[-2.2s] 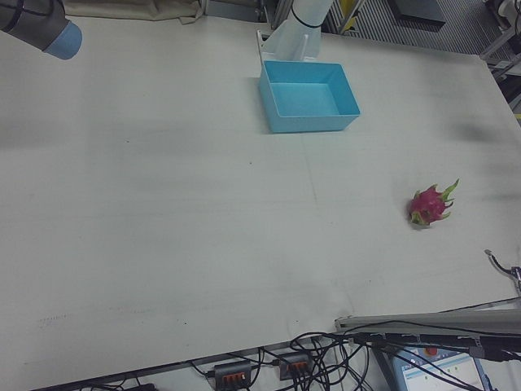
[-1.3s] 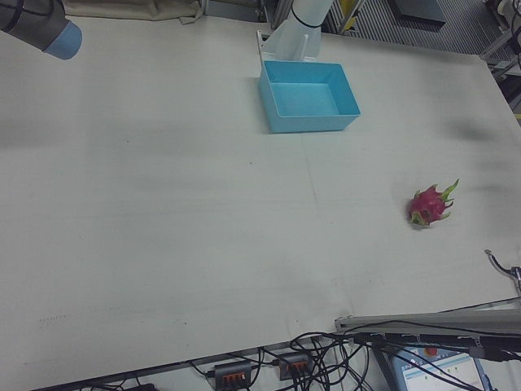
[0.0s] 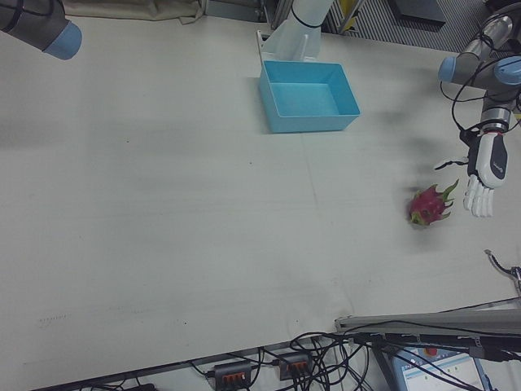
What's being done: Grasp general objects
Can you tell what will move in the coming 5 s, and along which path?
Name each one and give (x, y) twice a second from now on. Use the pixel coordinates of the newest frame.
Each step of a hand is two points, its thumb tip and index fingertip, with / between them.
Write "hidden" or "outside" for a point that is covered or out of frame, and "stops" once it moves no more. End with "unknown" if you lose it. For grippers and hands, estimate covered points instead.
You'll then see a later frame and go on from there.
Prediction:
pink dragon fruit: (430, 205) (430, 205) (430, 205) (430, 205) (430, 205) (430, 205) (429, 205) (428, 205) (427, 202) (426, 197) (418, 191)
five-fingered robot hand: (436, 168)/(466, 209) (420, 170)/(447, 214) (428, 175)/(456, 220) (429, 174)/(456, 223) (421, 175)/(444, 224) (412, 179)/(430, 224) (408, 181)/(424, 226) (411, 181)/(430, 228) (411, 182)/(428, 224) (412, 183)/(423, 219) (404, 181)/(413, 212)

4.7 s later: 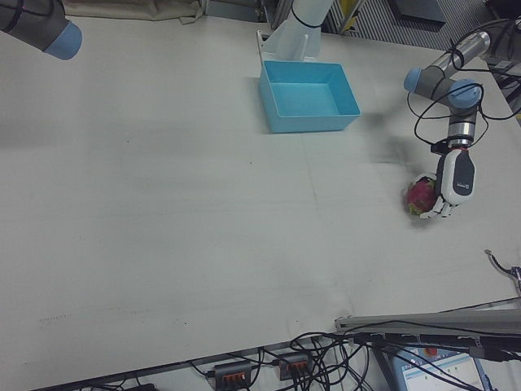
pink dragon fruit: (426, 195) (413, 188) (400, 181) (368, 159) (347, 138) (330, 119) (314, 100) (316, 89) (313, 93) (310, 96) (308, 100)
five-fingered robot hand: (412, 184)/(421, 217) (398, 178)/(406, 209) (385, 172)/(391, 201) (357, 152)/(354, 175) (337, 132)/(328, 152) (319, 113)/(309, 130) (303, 93)/(290, 109) (305, 80)/(292, 93) (325, 75)/(302, 98) (346, 71)/(311, 104) (366, 66)/(320, 109)

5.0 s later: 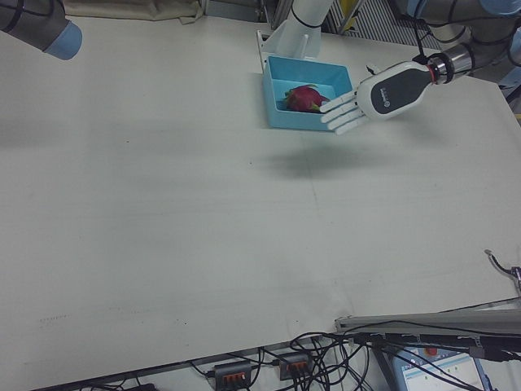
pink dragon fruit: (308, 100) (309, 101) (309, 101) (310, 102) (310, 102) (310, 102) (310, 102) (310, 102) (310, 101) (309, 97) (351, 136)
metal reacher tool: (509, 270) (509, 270) (510, 270) (508, 266) (485, 229) (463, 191) (442, 160) (425, 147) (412, 138) (416, 150) (435, 187)
five-fingered robot hand: (367, 66)/(321, 109) (399, 103)/(378, 150) (431, 140)/(436, 190) (459, 172)/(486, 226) outside outside outside outside outside outside outside

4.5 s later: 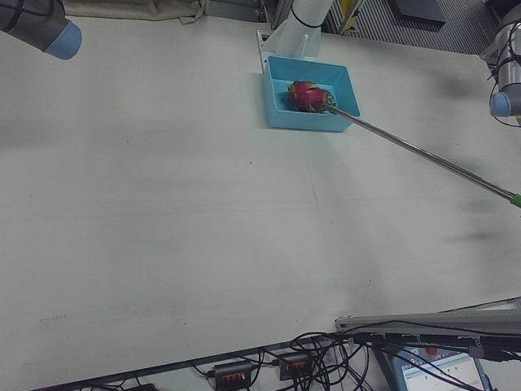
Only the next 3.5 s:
pink dragon fruit: (309, 97) (352, 138) (395, 178) (420, 199) (407, 182) stops
metal reacher tool: (416, 150) (435, 188) (454, 226) (468, 246) (471, 232) hidden hidden hidden

